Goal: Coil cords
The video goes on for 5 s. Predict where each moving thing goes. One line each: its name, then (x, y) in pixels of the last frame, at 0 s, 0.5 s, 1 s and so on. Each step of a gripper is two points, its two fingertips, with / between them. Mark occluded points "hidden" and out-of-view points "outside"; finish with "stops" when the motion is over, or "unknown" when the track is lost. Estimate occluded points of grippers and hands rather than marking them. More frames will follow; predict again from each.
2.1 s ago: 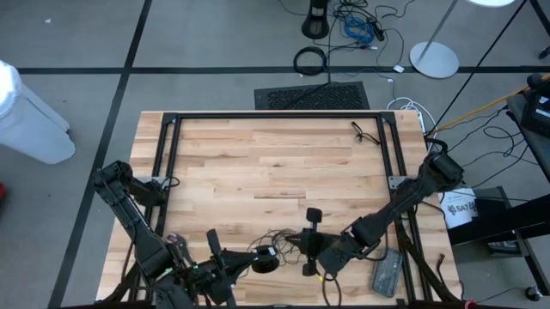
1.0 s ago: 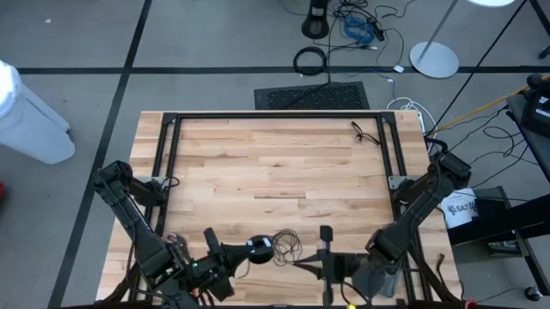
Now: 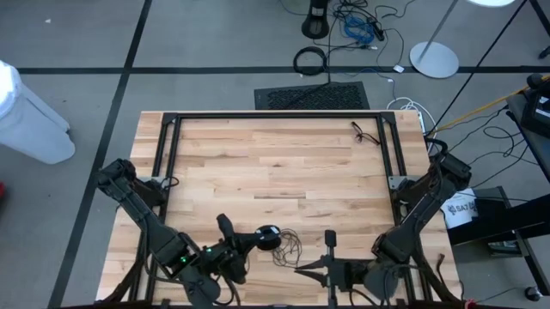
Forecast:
black wire spool: (268, 238) (276, 229) (284, 234) (288, 241) (286, 244) (284, 248) (282, 254) (275, 260) (276, 262) (283, 257) (289, 255)
robot's left gripper: (264, 234)/(264, 234) (272, 226)/(272, 226) (279, 230)/(279, 230) (283, 238)/(283, 238) (280, 239)/(280, 239) (279, 246)/(279, 247) (279, 248)/(280, 248) (268, 257)/(268, 257) (268, 264)/(268, 264) (279, 253)/(279, 253) (287, 253)/(287, 253)
robot's right gripper: (295, 270)/(295, 270) (291, 276)/(291, 276) (275, 268)/(275, 268) (273, 252)/(273, 252) (280, 261)/(280, 261) (281, 271)/(281, 271) (283, 272)/(283, 272) (284, 269)/(284, 269) (287, 272)/(287, 272) (287, 274)/(287, 274) (282, 268)/(282, 268)

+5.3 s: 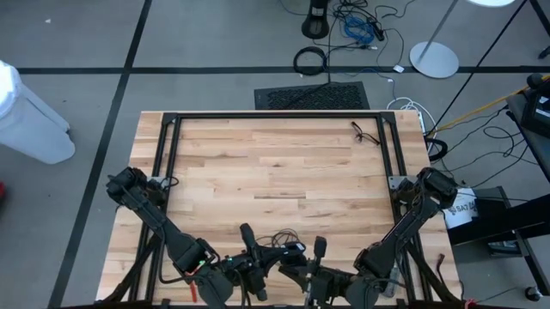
black wire spool: (293, 254) (296, 251) (290, 251) (282, 255) (277, 257) (270, 257) (275, 262) (281, 267) (288, 269) stops
robot's left gripper: (288, 250)/(288, 250) (288, 245)/(288, 245) (284, 247)/(284, 247) (274, 251)/(275, 251) (268, 254)/(268, 254) (259, 256)/(259, 256) (260, 258)/(260, 258) (266, 266)/(266, 266) (285, 262)/(285, 262) stops
robot's right gripper: (279, 266)/(279, 266) (277, 260)/(277, 260) (274, 257)/(274, 257) (278, 249)/(278, 249) (283, 242)/(283, 242) (286, 239)/(286, 239) (286, 249)/(286, 248) (308, 270)/(308, 268) (318, 259)/(317, 254) (305, 258)/(304, 247) (303, 263)/(302, 253)

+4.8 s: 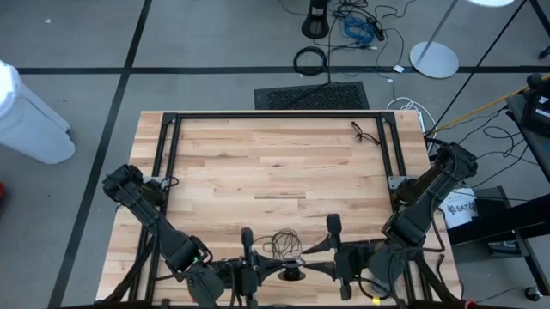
black wire spool: (291, 270) (291, 270) (289, 267) (288, 263) (294, 232) (306, 217) (312, 222) stops
robot's left gripper: (286, 263)/(286, 263) (286, 263)/(286, 263) (286, 262)/(286, 262) (279, 250)/(281, 259) (260, 257)/(264, 267) (286, 237)/(289, 248) (284, 233)/(292, 246) (282, 228)/(292, 236) (291, 228)/(301, 238) stops
robot's right gripper: (304, 264)/(302, 253) (297, 263)/(296, 252) (296, 258)/(296, 258) (295, 254)/(295, 254) (303, 225)/(303, 225) (315, 210)/(315, 210) (321, 214)/(321, 214) stops

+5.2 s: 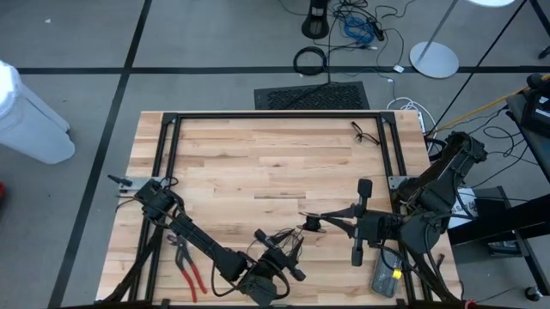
black wire spool: (313, 223) (313, 223) (313, 223) (313, 223) (313, 223) (313, 223) (313, 220) (311, 214) (305, 206) (299, 198) (297, 204)
robot's left gripper: (295, 229)/(303, 237) (299, 233)/(300, 233) (300, 238)/(303, 242) (299, 237)/(303, 242) (298, 239)/(302, 244) (298, 238)/(300, 241) (299, 238)/(299, 239) (315, 227)/(315, 227) (325, 223)/(325, 223) (326, 233)/(326, 233) (308, 231)/(308, 231)
robot's right gripper: (321, 215)/(321, 215) (321, 215)/(321, 215) (321, 215)/(321, 215) (321, 215)/(321, 215) (321, 215)/(321, 215) (321, 215)/(321, 215) (321, 215)/(321, 215) (321, 204)/(321, 204) (312, 191)/(312, 191) (308, 193)/(308, 193) (304, 203)/(304, 203)

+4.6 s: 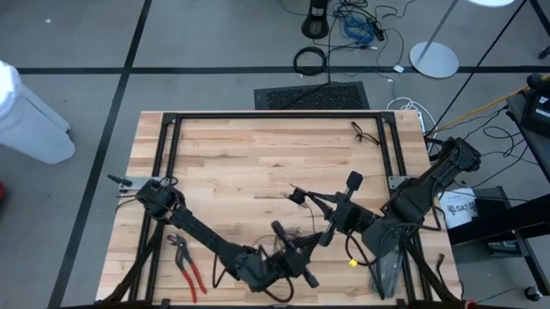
black wire spool: (298, 197) (296, 206) (296, 218) (305, 231) (320, 246) (333, 250) (339, 251) (340, 247) (342, 244) (341, 237) (336, 221)
robot's left gripper: (322, 234)/(322, 234) (305, 233)/(305, 233) (299, 236)/(299, 236) (288, 242)/(289, 242) (284, 241)/(284, 241) (285, 236)/(285, 236) (290, 236)/(290, 236) (292, 238)/(292, 238) (300, 235)/(300, 235) (303, 222)/(303, 222) (292, 202)/(292, 202)
robot's right gripper: (308, 193)/(308, 193) (305, 203)/(305, 203) (303, 211)/(303, 211) (313, 224)/(313, 224) (328, 239)/(328, 239) (343, 244)/(343, 244) (349, 244)/(349, 244) (349, 240)/(349, 240) (349, 237)/(349, 237) (350, 232)/(350, 232) (336, 220)/(336, 220)

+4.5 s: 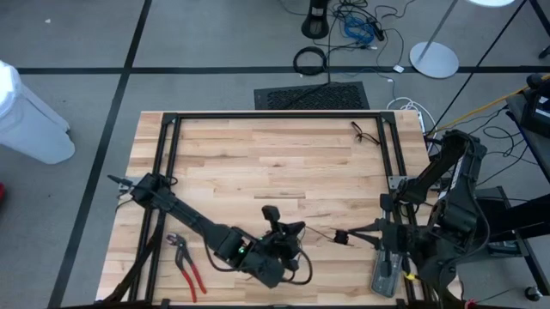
black wire spool: (341, 237) (336, 221) (331, 205) (324, 202) (326, 206) (317, 207) (307, 207) (303, 217) (303, 210) (308, 208) (309, 208)
robot's left gripper: (303, 222)/(303, 222) (292, 202)/(292, 202) (285, 182)/(285, 183) (291, 195)/(291, 195) (299, 202)/(299, 202) (283, 202)/(283, 202) (281, 201)/(281, 201) (281, 197)/(281, 197) (278, 209)/(278, 209) (275, 211)/(275, 211) (273, 219)/(272, 230)
robot's right gripper: (350, 232)/(350, 232) (336, 220)/(336, 220) (334, 199)/(334, 199) (329, 198)/(329, 198) (334, 204)/(334, 204) (324, 202)/(324, 202) (312, 202)/(312, 202) (308, 210)/(308, 210) (307, 203)/(307, 203) (314, 202)/(314, 202) (315, 201)/(315, 201)

